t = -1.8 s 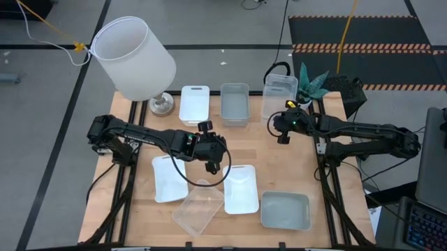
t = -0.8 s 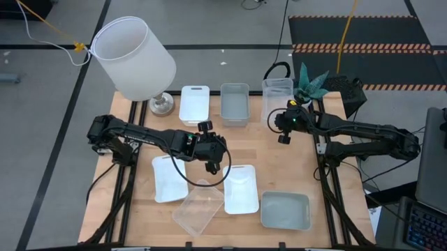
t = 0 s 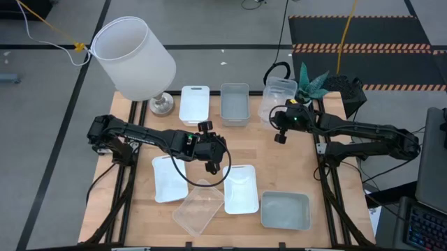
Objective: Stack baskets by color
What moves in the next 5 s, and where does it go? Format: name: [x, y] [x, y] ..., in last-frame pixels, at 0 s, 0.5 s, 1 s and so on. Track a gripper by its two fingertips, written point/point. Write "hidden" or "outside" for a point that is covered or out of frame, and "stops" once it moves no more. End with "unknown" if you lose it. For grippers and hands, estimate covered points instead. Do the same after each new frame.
clear plastic basket: [278, 100] [272, 109] [272, 112] [271, 113] [271, 113] [272, 110] [273, 107] stops
robot's right gripper: [270, 118]/[270, 118] [267, 123]/[267, 123] [267, 123]/[267, 122] [268, 124]/[271, 117] [268, 145]/[268, 143] [272, 133]/[272, 133] [278, 121]/[278, 121] [276, 123]/[276, 123] [281, 114]/[281, 114] [272, 125]/[274, 119] [273, 122]/[274, 117]

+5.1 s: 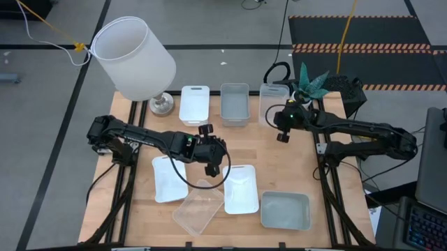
robot's left gripper: [221, 143]/[222, 150] [221, 143]/[222, 150] [221, 143]/[222, 150] [221, 143]/[222, 150] [221, 143]/[222, 150] [221, 143]/[222, 150] [221, 149]/[222, 156] [206, 161]/[208, 168] [190, 178]/[192, 186] [175, 195]/[177, 203] [169, 191]/[172, 200]
robot's right gripper: [273, 121]/[275, 117] [272, 121]/[272, 121] [272, 122]/[272, 122] [274, 122]/[274, 121] [274, 121]/[274, 120] [273, 120]/[273, 114] [271, 123]/[272, 114] [268, 128]/[270, 119] stops

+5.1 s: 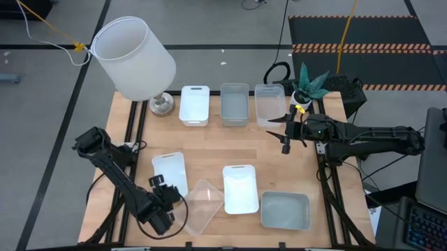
white plastic basket: [170, 176] [186, 172] [202, 167] [210, 169] [210, 168] [212, 163] [214, 158] [216, 155] [217, 152] [219, 139] [221, 136]
robot's left gripper: [170, 191]/[172, 199] [173, 187]/[173, 187] [185, 181]/[184, 181] [190, 178]/[189, 178] [190, 179]/[190, 179] [197, 168]/[195, 171] [197, 157]/[193, 169] [197, 162]/[190, 171] [195, 165]/[195, 176] [215, 156]/[217, 170] [221, 148]/[221, 159]
robot's right gripper: [266, 131]/[268, 121] [262, 135]/[263, 126] [247, 168]/[245, 158] [237, 179]/[233, 172] [236, 175]/[233, 169] [235, 171]/[235, 171] [235, 161]/[235, 161] [237, 167]/[237, 167] [238, 162]/[238, 162] [238, 155]/[238, 155] [238, 152]/[238, 152]

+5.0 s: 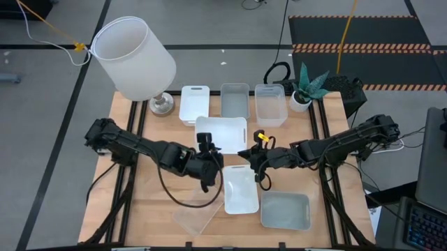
white plastic basket: [221, 136] [221, 140] [224, 153] [226, 158] [228, 156] [231, 146] [237, 130] [240, 120] [239, 120] [236, 123] [237, 124]
robot's left gripper: [221, 148]/[221, 159] [221, 154]/[221, 155] [218, 171]/[218, 171] [217, 173]/[217, 174] [218, 168]/[218, 169] [221, 151]/[220, 161] [232, 146]/[236, 162] [232, 148]/[235, 160] [232, 143]/[233, 154] [234, 144]/[234, 154] [234, 147]/[233, 150]
robot's right gripper: [238, 152]/[238, 152] [238, 158]/[238, 156] [253, 179]/[250, 170] [249, 169]/[247, 163] [249, 166]/[249, 166] [248, 163]/[248, 163] [248, 152]/[248, 152] [246, 143]/[246, 143] [241, 148]/[241, 148] stops

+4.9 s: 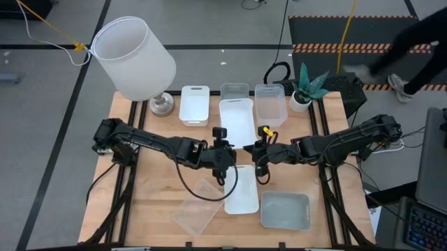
white plastic basket: [237, 123] [237, 124] [228, 120] [222, 105] [209, 98] [198, 95] [195, 94] [195, 96] [194, 98] stops
robot's left gripper: [234, 146]/[234, 151] [231, 148]/[231, 148] [220, 142]/[220, 142] [210, 129]/[210, 129] [200, 121]/[200, 121] [190, 116]/[190, 116] [187, 113]/[187, 113] [185, 114]/[185, 114] [186, 116]/[186, 117] [188, 115]/[188, 116] [188, 113]/[188, 115]
robot's right gripper: [243, 146]/[243, 146] [243, 152]/[242, 148] [256, 163]/[255, 153] [270, 160]/[269, 150] stops

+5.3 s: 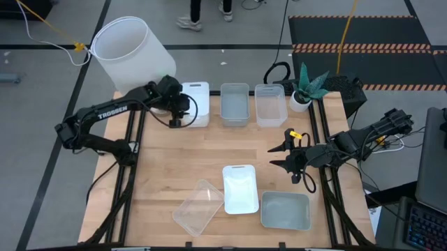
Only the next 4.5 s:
gray plastic basket: [285, 211] [285, 211] [285, 211] [285, 211] [285, 211] [285, 211] [285, 211] [285, 208] [287, 205] [283, 200]
robot's left gripper: [189, 107]/[189, 114] [195, 117]/[195, 122] [208, 133]/[208, 134] [209, 157]/[209, 159] [209, 172]/[209, 173] [209, 178]/[209, 180] [210, 176]/[209, 178] [210, 176]/[209, 178] [213, 177]/[212, 178] [219, 167]/[218, 174]
robot's right gripper: [269, 160]/[268, 151] [269, 160]/[268, 151] [267, 161]/[267, 151] [264, 179]/[262, 169] [258, 204]/[256, 193] [272, 206]/[271, 196] [279, 194]/[278, 187] [278, 190]/[277, 189] [278, 189]/[278, 189] [275, 182]/[275, 182]

